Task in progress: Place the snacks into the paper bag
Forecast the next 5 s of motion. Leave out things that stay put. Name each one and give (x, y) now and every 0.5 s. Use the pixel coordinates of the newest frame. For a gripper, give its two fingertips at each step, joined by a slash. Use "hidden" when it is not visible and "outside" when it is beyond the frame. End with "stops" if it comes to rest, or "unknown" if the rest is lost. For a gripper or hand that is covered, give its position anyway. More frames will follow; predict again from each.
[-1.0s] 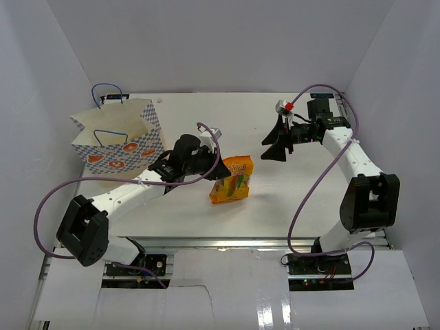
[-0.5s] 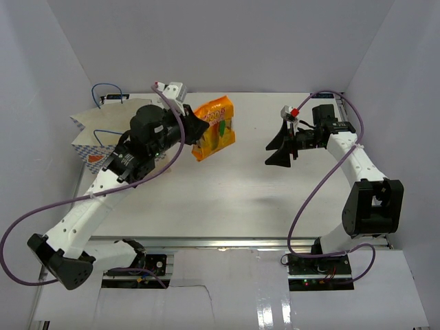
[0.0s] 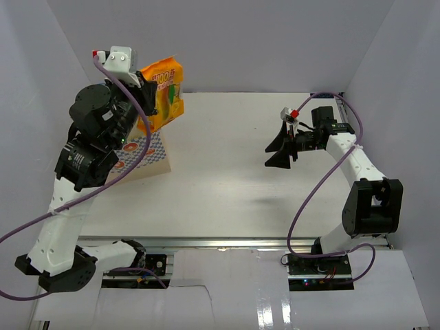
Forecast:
orange snack packet: (160, 95) (143, 103) (183, 122) (184, 130) (186, 138) (194, 143) (199, 152) (198, 151) (197, 151) (196, 149) (191, 138)
robot's left gripper: (155, 81)/(156, 81) (139, 78)/(141, 78) (174, 97)/(175, 98) (186, 109)/(187, 109) (191, 115)/(192, 115) (198, 120)/(199, 120) (203, 122)/(204, 122) (205, 119)/(205, 119) (173, 105)/(190, 108) (151, 115)/(172, 117) (142, 116)/(165, 119)
robot's right gripper: (264, 163)/(265, 150) (264, 164)/(265, 151) (232, 153)/(235, 142) (190, 125)/(193, 117) (190, 133)/(193, 125) (197, 142)/(200, 133) (191, 137)/(206, 133) (196, 142)/(210, 136) (192, 144)/(210, 138) (197, 148)/(200, 147) (192, 137)/(192, 136)

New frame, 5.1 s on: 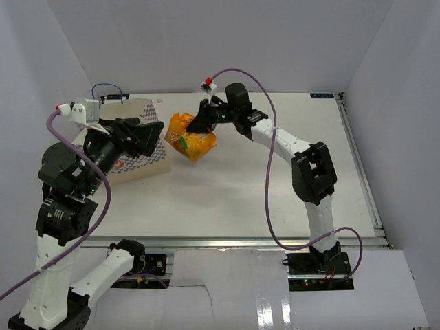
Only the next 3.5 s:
orange snack packet: (190, 137) (153, 101) (126, 110) (128, 119) (134, 156) (129, 152) hidden hidden
robot's left gripper: (139, 117)/(162, 121) (124, 120)/(147, 126) (125, 127)/(147, 133) (127, 128)/(149, 134) (128, 129)/(149, 135) (141, 135)/(162, 142) (187, 150)/(203, 155) (187, 148)/(203, 155)
robot's right gripper: (186, 129)/(186, 128) (148, 85)/(149, 84) (127, 101)/(128, 100) (122, 99)/(126, 93) (115, 105)/(126, 88) (156, 108)/(167, 88) (284, 150)/(304, 141) (301, 145)/(325, 138)

